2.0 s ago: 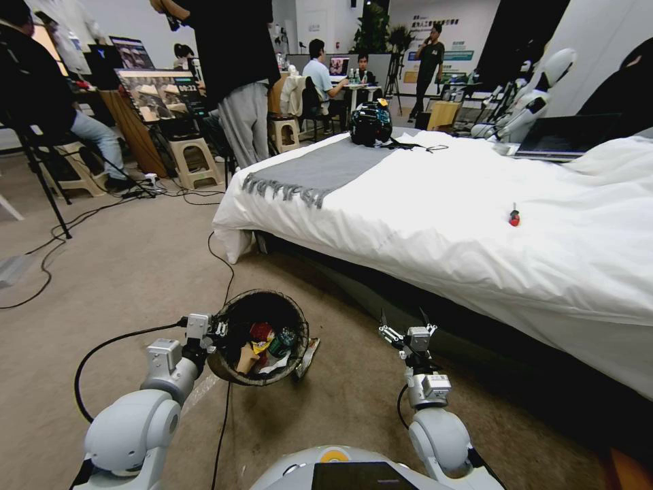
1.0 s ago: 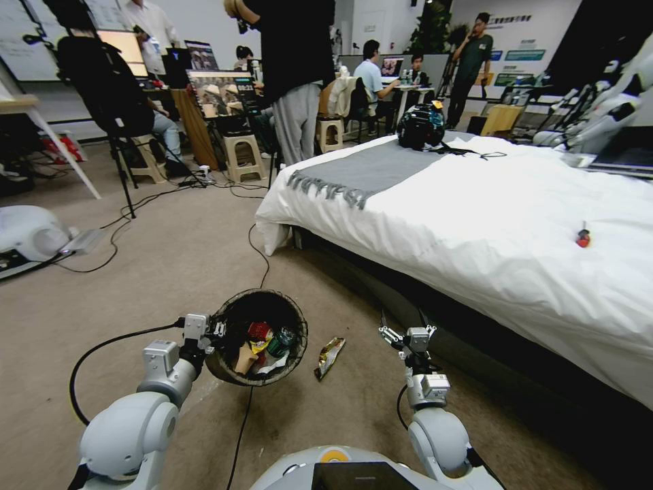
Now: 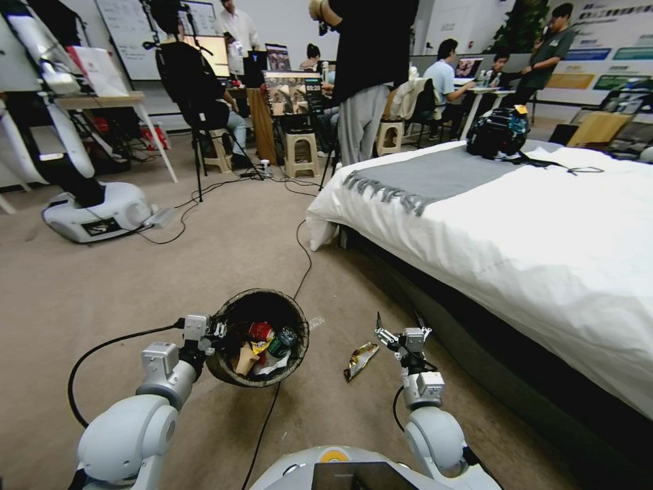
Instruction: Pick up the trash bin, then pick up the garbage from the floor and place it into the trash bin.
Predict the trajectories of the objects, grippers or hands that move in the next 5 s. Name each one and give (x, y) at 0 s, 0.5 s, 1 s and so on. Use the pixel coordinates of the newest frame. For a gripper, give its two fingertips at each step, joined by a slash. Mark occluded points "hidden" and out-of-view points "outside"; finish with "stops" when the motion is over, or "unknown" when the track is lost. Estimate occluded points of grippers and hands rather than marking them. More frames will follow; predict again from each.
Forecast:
robot's right gripper: (413, 313)/(378, 314) (401, 320)/(369, 318) (380, 336)/(354, 334) (375, 343)/(351, 340) (385, 351)/(361, 345) (385, 355)/(361, 348) (378, 361)/(355, 352) (379, 364)/(357, 354) (379, 364)/(362, 356) (373, 360)/(368, 358) (369, 360)/(369, 360)

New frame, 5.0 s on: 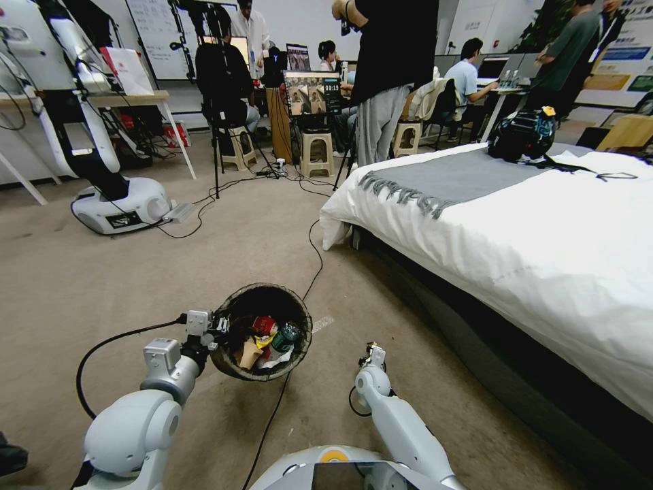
gold foil snack wrapper: (368, 359) (372, 353) (380, 316) (380, 284) (364, 259) (323, 246) (275, 270) (260, 296) (271, 327) (277, 345) (277, 345)
robot's right gripper: (369, 360)/(369, 360) (372, 350)/(372, 350) (377, 321)/(377, 321) (382, 292)/(382, 292) (361, 265)/(361, 265) (321, 266)/(320, 266) (273, 291)/(273, 292) (259, 317)/(259, 317) (267, 315)/(262, 317) (278, 309)/(254, 320) (293, 296)/(259, 310)

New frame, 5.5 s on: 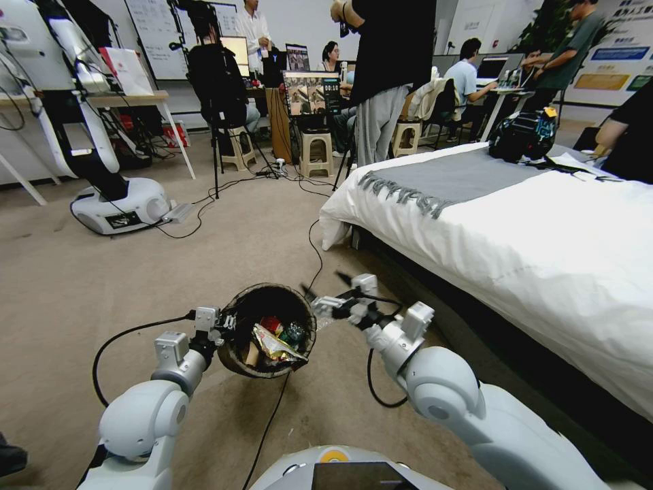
trash bin with black liner: (266, 331) (261, 336) (257, 342) (257, 343) (258, 344) (258, 344) (259, 344) (260, 342) (268, 344) (280, 348) (278, 356)
gold foil snack wrapper: (276, 345) (271, 350) (268, 355) (268, 356) (268, 356) (269, 356) (269, 356) (271, 355) (278, 357) (289, 359) (283, 360)
robot's left gripper: (236, 306)/(238, 306) (229, 311)/(232, 311) (226, 317)/(228, 317) (226, 318)/(229, 319) (227, 319)/(229, 319) (228, 319)/(230, 319) (229, 319)/(231, 319) (228, 318)/(231, 318) (237, 320)/(239, 320) (247, 323)/(249, 323) (245, 336)/(247, 335)
robot's right gripper: (339, 271)/(305, 283) (403, 281)/(365, 292) (435, 323)/(394, 328) (442, 326)/(399, 329) (441, 327)/(399, 330) (441, 328)/(399, 331) (438, 328)/(397, 330) (436, 328)/(395, 331) (434, 330)/(393, 331) stops

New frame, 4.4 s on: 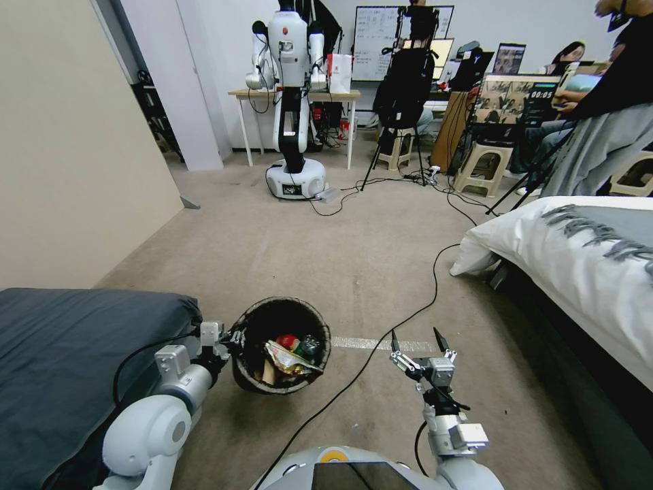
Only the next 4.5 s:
trash bin with black liner: (281, 346) (278, 354) (275, 363) (272, 369) stops
gold foil snack wrapper: (290, 359) (284, 360) (281, 363) (280, 366) (281, 367) (283, 373) stops
robot's left gripper: (245, 322)/(248, 322) (247, 332)/(249, 332) (241, 346)/(243, 345) (239, 354)/(240, 353) (237, 358)/(239, 357) (231, 360)/(246, 352) (222, 358)/(251, 345) (218, 352)/(249, 342) (180, 329)/(222, 327) (174, 345)/(220, 343)
robot's right gripper: (432, 330)/(392, 331) (431, 330)/(391, 331) (429, 330)/(389, 332) (427, 331)/(387, 333) (426, 331)/(386, 333) (425, 332)/(386, 333) (424, 332)/(384, 334) (425, 331)/(385, 333) (437, 337)/(396, 338) (446, 342)/(402, 342)

